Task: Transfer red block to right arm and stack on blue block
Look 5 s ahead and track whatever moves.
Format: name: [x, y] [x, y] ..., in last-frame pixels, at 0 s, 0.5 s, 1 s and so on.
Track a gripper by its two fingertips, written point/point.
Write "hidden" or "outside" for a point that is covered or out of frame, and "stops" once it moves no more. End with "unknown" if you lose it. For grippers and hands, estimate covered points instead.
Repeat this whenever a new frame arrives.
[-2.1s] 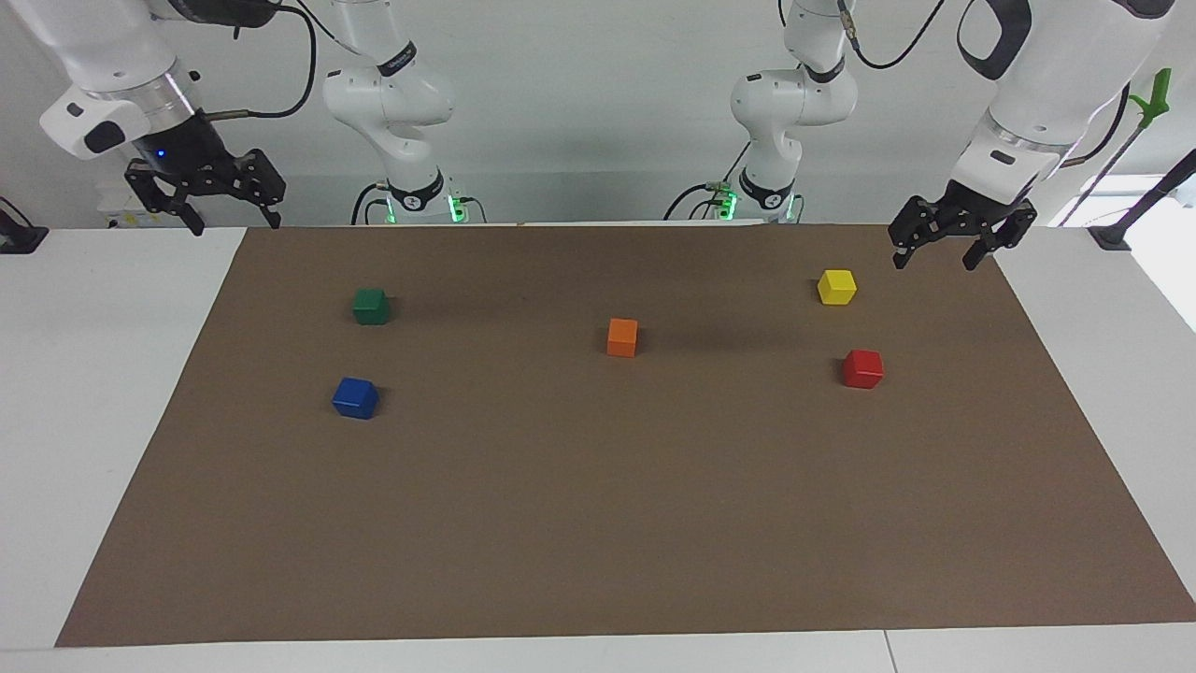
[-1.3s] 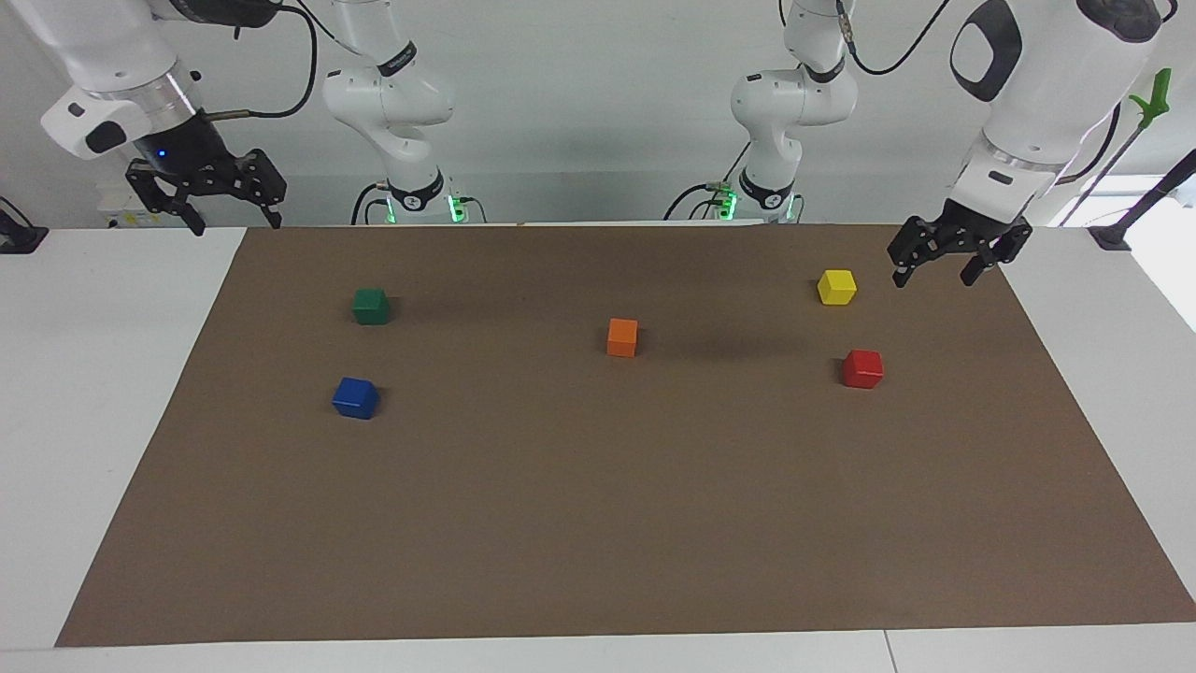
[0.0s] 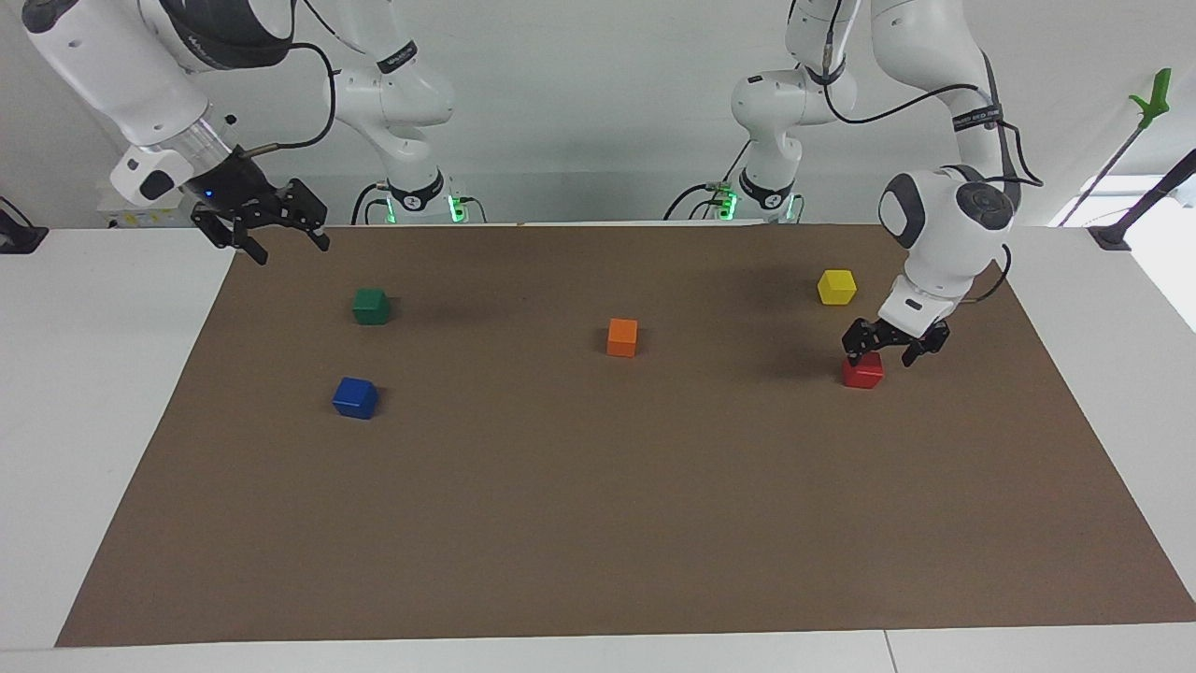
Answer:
red block: [861, 368] [862, 366] [845, 336] [691, 214] [631, 198] [607, 196] stops
robot's left gripper: [850, 370]/[899, 369] [843, 371]/[876, 370] [807, 311]/[832, 303] [655, 212]/[672, 195] [598, 211]/[603, 188] stops
robot's right gripper: [299, 270]/[350, 253] [360, 290]/[385, 255] [418, 299]/[422, 256] [481, 278]/[463, 235] [529, 258]/[502, 216] [566, 231]/[528, 194] [597, 228]/[557, 193] [617, 215]/[574, 182] [624, 209]/[580, 176] [628, 197]/[602, 176] [628, 197]/[602, 176]

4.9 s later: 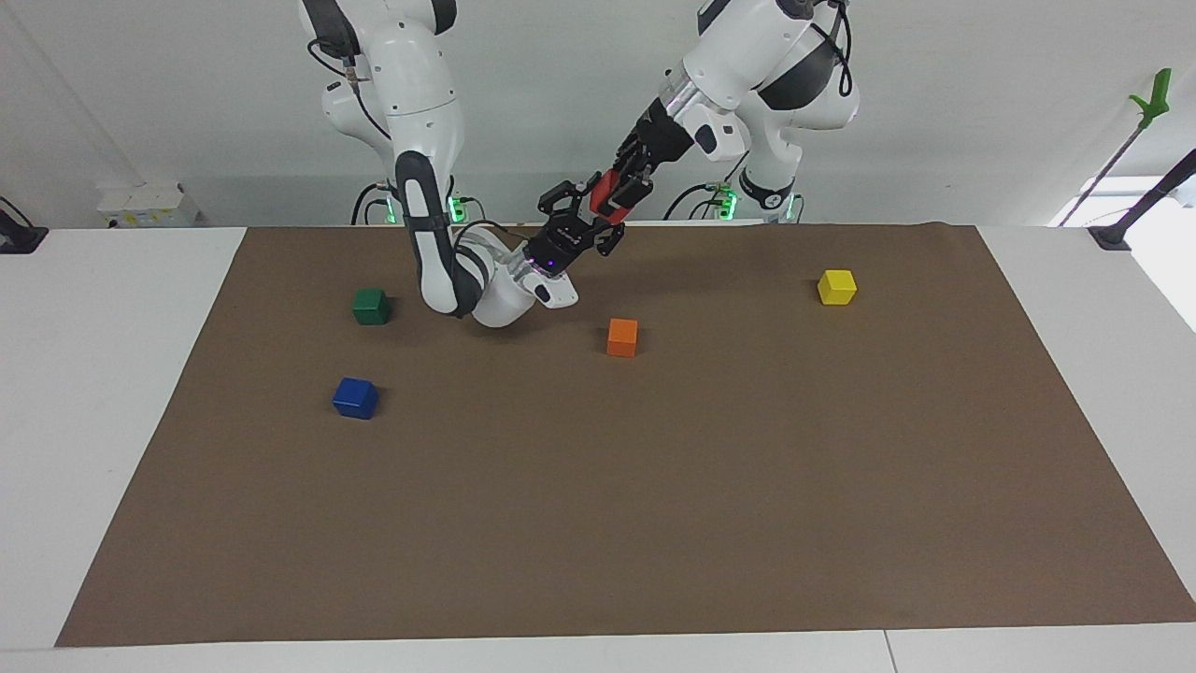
red block: [609, 198] [610, 197] [613, 209] [605, 217] [578, 226] [505, 234] [414, 245] [334, 296] [330, 343] [339, 371] [342, 380]
robot's left gripper: [601, 211]/[603, 189] [601, 213]/[605, 176] [629, 227]/[630, 188] [732, 256]/[731, 220] [818, 279]/[834, 251] [855, 265]/[906, 250] [873, 285]/[935, 274] [855, 295]/[915, 287] [843, 274]/[903, 267] [860, 280]/[919, 274] [851, 275]/[912, 270]
robot's right gripper: [628, 197]/[602, 176] [627, 198]/[602, 177] [629, 215]/[605, 193] [628, 230]/[609, 204] [591, 241]/[582, 211] [500, 224]/[507, 193] [406, 242]/[429, 221] [324, 282]/[359, 276] [317, 341]/[352, 341] [327, 355]/[360, 356] [331, 364]/[364, 367]

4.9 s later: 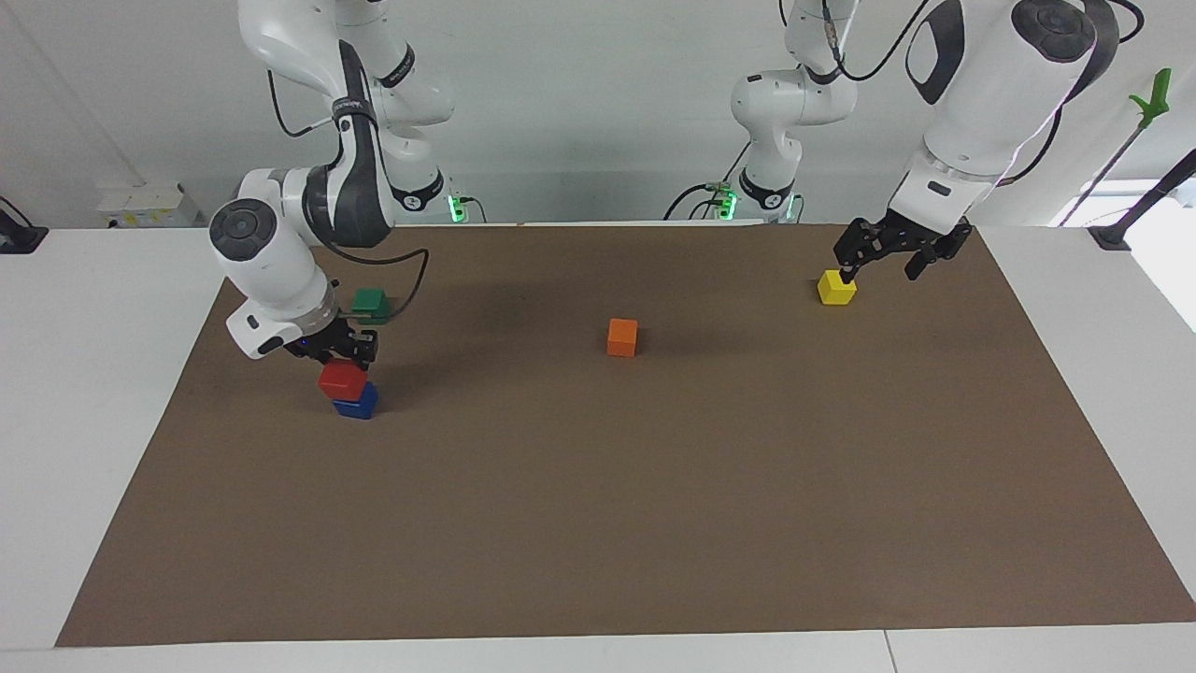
robot's right gripper: [331, 363]/[363, 366] [333, 367]/[365, 371] [335, 367]/[366, 371] [336, 369]/[366, 374] [333, 368]/[365, 374] [320, 364]/[371, 373] [286, 339]/[345, 346] [234, 296]/[303, 296] [219, 244]/[290, 242] [210, 248]/[283, 247] [209, 227]/[280, 226]

